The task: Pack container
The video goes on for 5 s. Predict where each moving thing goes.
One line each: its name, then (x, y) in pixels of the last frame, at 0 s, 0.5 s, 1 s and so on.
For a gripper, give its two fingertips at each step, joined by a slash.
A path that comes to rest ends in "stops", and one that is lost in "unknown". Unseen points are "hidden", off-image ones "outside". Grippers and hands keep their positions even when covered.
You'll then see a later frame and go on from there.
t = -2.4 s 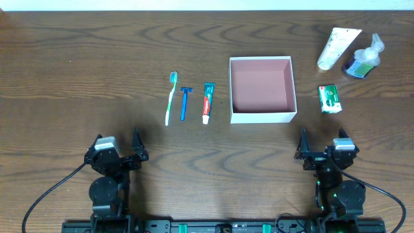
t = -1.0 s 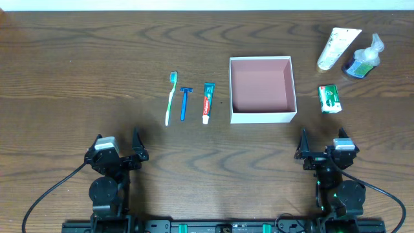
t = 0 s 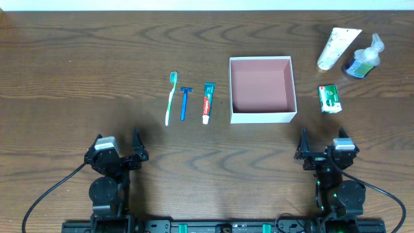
robot's right gripper: (303, 129)/(339, 129) (303, 129)/(339, 129) (303, 129)/(339, 129) (303, 129)/(339, 129) (303, 129)/(339, 129) (300, 125)/(338, 119) (298, 107)/(336, 99) (303, 72)/(340, 69) (323, 26)/(351, 44) (331, 14)/(346, 43) (338, 19)/(349, 49)

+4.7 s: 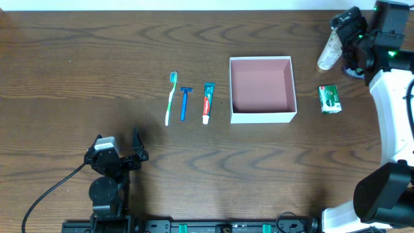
white lotion tube: (337, 48) (337, 48) (337, 48) (337, 50) (337, 55) (338, 56) (338, 57) (338, 57) (339, 52) (333, 29) (271, 41)
robot's right gripper: (338, 18)/(350, 48) (335, 21)/(345, 51) (337, 26)/(345, 54) (339, 32)/(345, 54) (345, 40)/(351, 56) (347, 35)/(359, 51) (346, 38)/(357, 49) (348, 46)/(350, 47) (353, 43)/(353, 43) (349, 5)/(349, 5) (273, 26)/(273, 26)

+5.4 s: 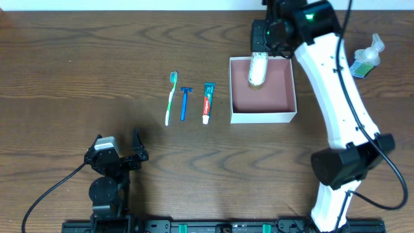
white lotion tube: (259, 63) (244, 60) (243, 59) (242, 59) (241, 60) stops
robot's right gripper: (261, 41)/(261, 41) (247, 41)/(247, 41) (245, 38)/(245, 38) (245, 40)/(245, 40) (243, 39)/(246, 39) (243, 37)/(254, 37) outside/(379, 19) (382, 20)/outside (375, 41)/outside (362, 51)/(394, 48) (364, 48)/(383, 46)

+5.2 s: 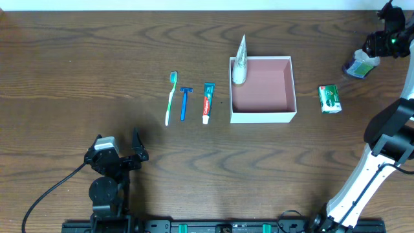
clear pump soap bottle: (364, 60) (364, 57) (358, 50) (325, 46) (288, 51) (274, 55) (269, 55) (267, 58) (266, 63) stops
robot's right gripper: (365, 48)/(381, 46) (369, 48)/(378, 47) (374, 25)/(384, 24) (318, 25)/(327, 23) (279, 30)/(288, 27) (267, 38)/(276, 35) (263, 39)/(273, 36) (262, 44)/(271, 41) (261, 50)/(269, 47) stops

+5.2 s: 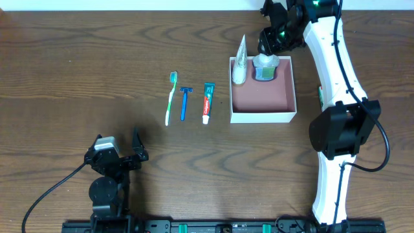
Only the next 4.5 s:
robot's right gripper: (259, 50)/(269, 47) (260, 46)/(274, 43) (301, 26)/(333, 22) (329, 66)/(364, 66) (317, 95)/(348, 93) (315, 99)/(344, 96) (314, 100)/(342, 97) (316, 100)/(345, 98) (316, 102)/(344, 100) (316, 102)/(342, 101)

